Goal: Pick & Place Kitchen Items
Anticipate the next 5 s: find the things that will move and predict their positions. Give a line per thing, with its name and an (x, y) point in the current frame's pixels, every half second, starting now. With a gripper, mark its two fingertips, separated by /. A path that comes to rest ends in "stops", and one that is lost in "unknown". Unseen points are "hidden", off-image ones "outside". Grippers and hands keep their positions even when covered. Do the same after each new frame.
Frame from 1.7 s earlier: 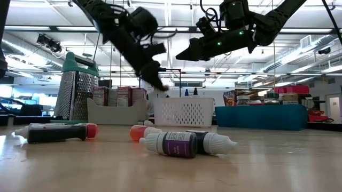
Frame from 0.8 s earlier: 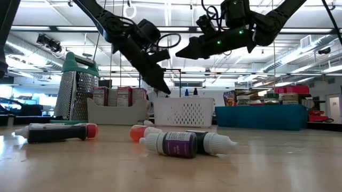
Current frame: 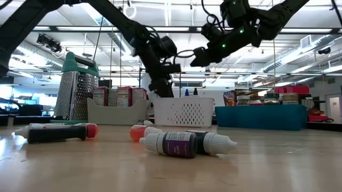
white perforated basket: (184, 112) (178, 112) stops
blue-tipped squeeze bottle: (186, 106) (182, 105) stops
robot's left gripper: (173, 101)/(171, 104) (170, 109)/(167, 111) (171, 111)/(165, 113) (173, 103)/(166, 103) (162, 107)/(159, 108) (160, 111)/(157, 111) (156, 121)/(155, 121) (159, 116)/(158, 116) (162, 101)/(162, 101) (164, 111)/(161, 113) (166, 119)/(163, 120)
robot's right gripper: (190, 66)/(196, 63) (196, 73)/(201, 71) (198, 77)/(203, 75) (196, 77)/(201, 76) (196, 77)/(201, 76) (196, 77)/(201, 76) stops

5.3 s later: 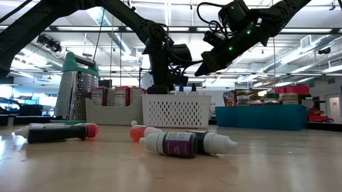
robot's left gripper: (167, 114)/(166, 116) (172, 114)/(170, 116) (170, 117)/(168, 119) (165, 114)/(164, 116) (163, 102)/(162, 103) (163, 104)/(161, 105) (163, 118)/(159, 121) (161, 120)/(160, 120) (161, 112)/(160, 112) (153, 98)/(152, 99) (151, 80)/(149, 81)

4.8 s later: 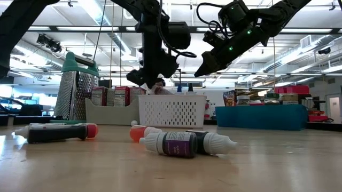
red-tipped squeeze bottle: (165, 95) (163, 94) (162, 93) (161, 92) (166, 90) (169, 90) (167, 95) (167, 96) (167, 94) (172, 91) (179, 87)
robot's left gripper: (151, 85)/(150, 87) (148, 78)/(145, 79) (148, 80)/(145, 80) (156, 78)/(154, 79) (158, 78)/(156, 79) (163, 76)/(161, 77) (161, 82)/(159, 83) (162, 84)/(159, 85) (165, 82)/(162, 83) (165, 78)/(162, 79) (173, 70)/(171, 72)
robot's right gripper: (194, 76)/(199, 74) (194, 76)/(199, 75) (194, 76)/(199, 75) (193, 74)/(197, 73) (187, 75)/(189, 76) (176, 90)/(176, 90) (175, 98)/(175, 98) (175, 101)/(175, 101) (173, 96)/(173, 96) (172, 93)/(175, 95) (172, 89)/(176, 93)

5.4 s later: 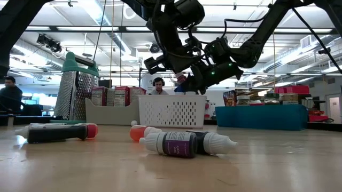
red-tipped squeeze bottle: (184, 84) (184, 84) (184, 83) (181, 77) (177, 66) (174, 60) (173, 65) (167, 76) (159, 93) (161, 102) (161, 104)
robot's left gripper: (178, 70)/(175, 71) (179, 66)/(175, 70) (165, 57)/(164, 58) (166, 58)/(167, 57) (170, 47)/(170, 43) (171, 44)/(171, 41) (172, 43)/(172, 41) (167, 62)/(167, 61) (155, 74)/(156, 74) (162, 88)/(163, 87) (160, 91)/(164, 90)
robot's right gripper: (174, 91)/(176, 93) (175, 92)/(177, 94) (176, 92)/(177, 94) (170, 85)/(171, 87) (164, 68)/(163, 72) (160, 62)/(160, 66) (160, 62)/(160, 66) (165, 70)/(167, 75) (167, 67)/(170, 71) (167, 67)/(170, 71) (168, 69)/(170, 74)

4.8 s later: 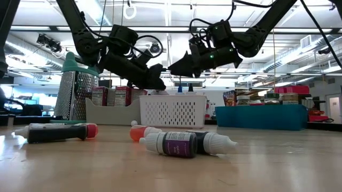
small orange dropper bottle: (146, 133) (146, 133) (146, 133) (146, 133) (146, 133) (146, 133) (146, 133) (146, 133) (146, 133) (146, 133) (156, 119)
robot's left gripper: (161, 90)/(163, 90) (159, 89)/(164, 89) (151, 53)/(155, 51) (135, 40)/(137, 38) (136, 37)/(138, 36) (136, 37)/(138, 36) (136, 37)/(138, 36) (136, 37)/(138, 36) (137, 36)/(139, 33) (137, 38)/(138, 35) (133, 46)/(134, 44)
robot's right gripper: (168, 68)/(170, 73) (168, 70)/(170, 74) (169, 72)/(171, 76) (168, 70)/(171, 76) (161, 38)/(161, 47) (166, 36)/(161, 47) (165, 53)/(166, 61) (156, 47)/(154, 58) (129, 94)/(127, 106) (143, 132)/(140, 136) (160, 155)/(155, 150)

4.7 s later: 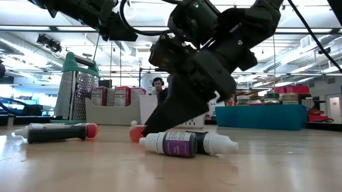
small orange dropper bottle: (146, 133) (163, 109) (176, 90) hidden hidden hidden hidden hidden hidden hidden hidden
robot's left gripper: (136, 40)/(137, 37) (132, 48)/(133, 45) (131, 49)/(132, 46) (132, 49)/(132, 47) (134, 45)/(134, 43) (130, 35)/(125, 27) (130, 58)/(129, 55) (126, 100)/(130, 101) (127, 111)/(135, 112) (127, 115)/(136, 115) (127, 115)/(136, 115)
robot's right gripper: (154, 145)/(150, 144) (159, 154)/(155, 150) (186, 81)/(186, 79) (196, 97)/(197, 96) (191, 95)/(194, 92) (190, 92)/(192, 87) stops

